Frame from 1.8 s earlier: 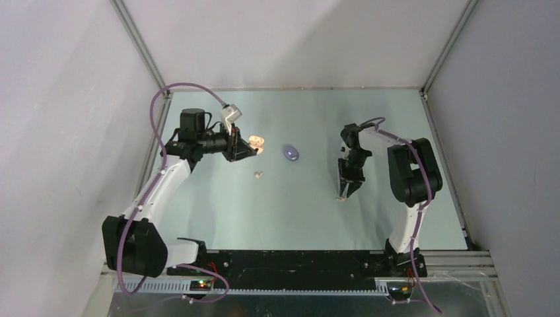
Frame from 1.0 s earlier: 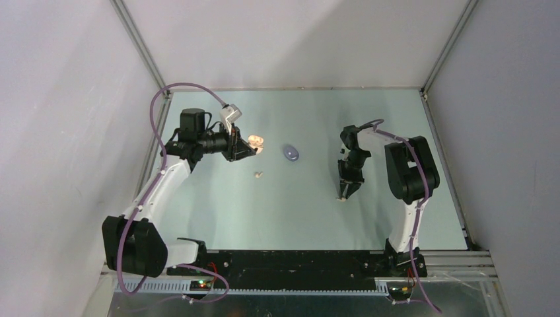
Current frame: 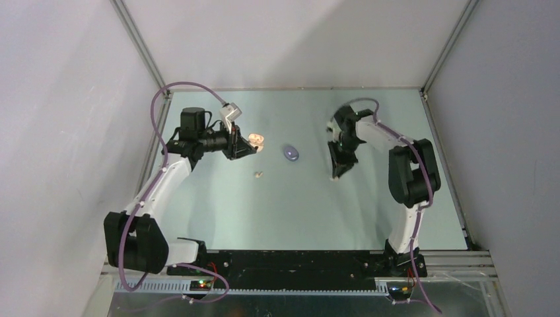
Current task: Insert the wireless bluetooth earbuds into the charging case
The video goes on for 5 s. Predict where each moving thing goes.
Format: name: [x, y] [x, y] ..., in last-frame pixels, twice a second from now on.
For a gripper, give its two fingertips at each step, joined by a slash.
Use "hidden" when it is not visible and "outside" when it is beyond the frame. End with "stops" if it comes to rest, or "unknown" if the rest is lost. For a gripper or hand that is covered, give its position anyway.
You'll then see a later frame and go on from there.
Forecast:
pale peach charging case: [256, 142] [273, 121] [291, 108] [289, 111] [287, 116] stops
first small white earbud: [335, 179] hidden hidden hidden hidden hidden hidden hidden hidden hidden [286, 120]
robot's left gripper: [254, 148]/[256, 150] [272, 127]/[273, 129] [290, 116]/[292, 118] [288, 120]/[289, 122] stops
robot's right gripper: [334, 177]/[337, 177] [322, 102]/[324, 99] [300, 105]/[301, 102] [298, 109]/[299, 107] [297, 113]/[298, 111] [296, 114]/[296, 111] [295, 113]/[295, 111] [294, 114]/[295, 112] [294, 115]/[294, 113] [294, 123]/[293, 118] [296, 131]/[295, 116]

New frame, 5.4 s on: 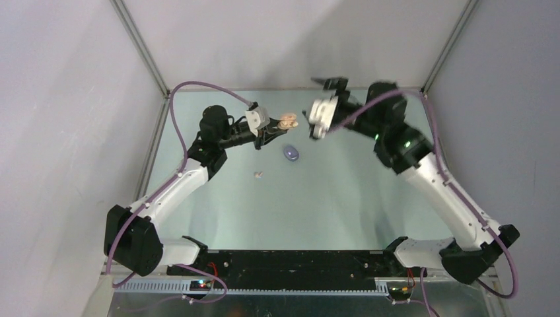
pale peach charging case: [288, 121] [285, 131] [283, 133] [283, 133] [282, 133] [275, 130] [241, 126] [216, 128] [210, 129] stops
first small white earbud: [286, 124] [283, 133] [282, 135] [281, 135] [281, 134] [273, 132] [239, 129] [214, 131] [209, 132] stops
robot's left gripper: [286, 126]/[287, 130] [282, 135]/[282, 139] [281, 135]/[282, 139] [280, 135]/[281, 139] [280, 135]/[281, 139] [275, 135]/[276, 138] [238, 131]/[241, 134] [215, 134]/[218, 135] stops
robot's right gripper: [303, 110]/[311, 79] [303, 143]/[307, 118] [296, 144]/[299, 121] [292, 138]/[297, 117] [289, 137]/[295, 116] [295, 137]/[300, 114] [289, 153]/[289, 147] [270, 160]/[270, 157] [264, 163]/[264, 160] [259, 170]/[259, 166] [261, 177]/[260, 174]

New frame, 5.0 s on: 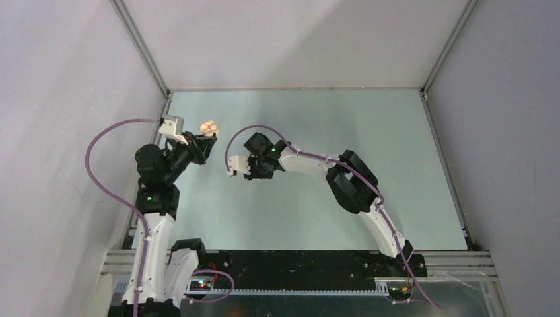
pale peach charging case: [209, 129] [209, 130] [210, 131] [210, 131] [212, 132] [230, 120] [265, 102] [284, 99] stops
first small white earbud: [208, 132] [208, 133] [209, 134] [209, 135] [211, 135] [229, 123] [255, 106] hidden hidden hidden hidden
robot's left gripper: [211, 136]/[214, 136] [211, 137]/[214, 137] [212, 138]/[215, 139] [212, 138]/[215, 139] [212, 140]/[215, 141] [232, 131]/[235, 132] [273, 108]/[275, 111] [286, 106]/[288, 109] stops
robot's right gripper: [261, 177]/[260, 174] [261, 179]/[261, 175] [261, 178]/[260, 174] [257, 180]/[256, 176] [256, 179]/[255, 176] [289, 139]/[289, 135] [294, 92]/[296, 88] [290, 93]/[292, 89] [286, 100]/[288, 95] stops

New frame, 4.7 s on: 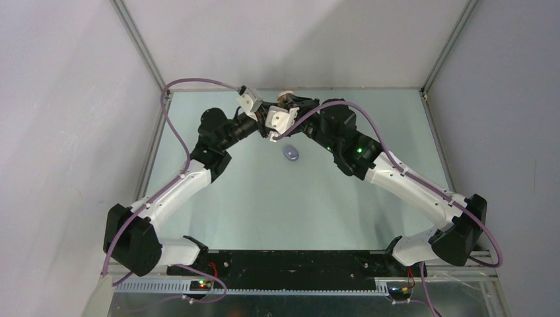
pale peach charging case: [285, 98] [285, 98] [285, 96] [284, 97] [285, 98] [286, 98] [265, 95] [251, 104] [245, 118] [239, 130] [235, 128]
first small white earbud: hidden hidden hidden hidden hidden [284, 102] [263, 98] [249, 108] [243, 121] [237, 133] [233, 131]
robot's left gripper: [287, 107]/[289, 110] [287, 107]/[289, 110] [286, 105]/[289, 108] [285, 101]/[288, 104] [286, 102]/[289, 106] [286, 103]/[288, 107] [264, 100]/[267, 102] [252, 110]/[255, 112] [241, 128]/[244, 130] [237, 136]/[240, 138] [234, 133]/[237, 135]
robot's right gripper: [285, 99]/[286, 95] [284, 100]/[285, 96] [281, 103]/[282, 99] [280, 102]/[281, 98] [285, 120]/[287, 103] [289, 124]/[292, 105] [319, 138]/[325, 122] [321, 133]/[327, 127] [307, 113]/[317, 111] [306, 104]/[315, 103] [299, 102]/[309, 101]

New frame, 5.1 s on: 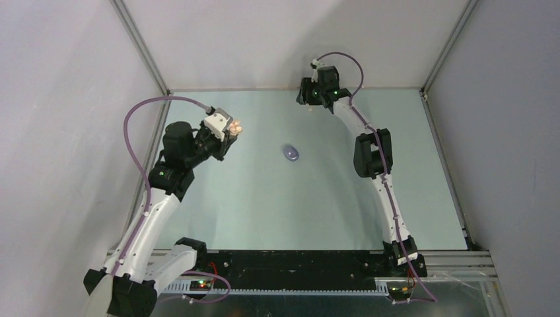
pale peach charging case: [235, 128] [228, 132] [226, 135] [225, 137] [237, 138] [251, 140] [261, 143] stops
second small white earbud: [310, 109] [310, 109] [310, 112] [311, 115] [314, 126] [318, 136] [321, 143] stops
robot's left gripper: [233, 133]/[235, 136] [224, 136]/[227, 138] [222, 142]/[224, 145] [221, 140]/[224, 143] [229, 139]/[232, 142] [247, 144]/[249, 147] [260, 140]/[261, 144] stops
robot's right gripper: [298, 100]/[308, 100] [298, 87]/[307, 92] [302, 94]/[308, 102] [306, 105]/[310, 112] [312, 127]/[318, 134] [316, 127]/[326, 127] [285, 133]/[285, 114] [272, 140]/[268, 119] [265, 146]/[262, 127] [265, 127]/[265, 109] [284, 116]/[284, 98]

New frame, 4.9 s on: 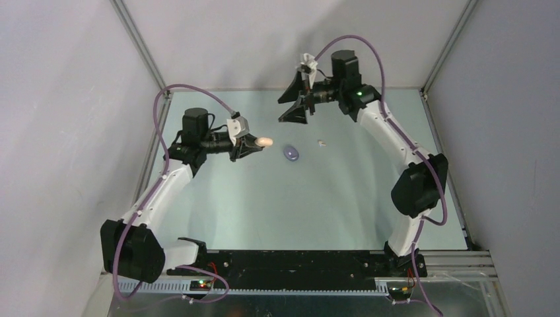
pale peach charging case: [264, 142] [264, 135] [263, 133] [265, 136] [266, 134] [263, 131] [257, 133] [255, 134] [255, 137] [255, 139] [255, 141]
first small white earbud: hidden hidden hidden [263, 138] [263, 137] [261, 133] [255, 136] [253, 137] [252, 139] [252, 141] [252, 144]
robot's right gripper: [279, 119]/[278, 102] [272, 136]/[270, 117] [266, 136]/[265, 119] [266, 129]/[266, 113] [270, 119]/[271, 104] [302, 113]/[305, 101] [323, 133]/[323, 123] [328, 141]/[327, 132] [325, 146]/[324, 138] [326, 146]/[325, 138] [323, 141]/[322, 133]

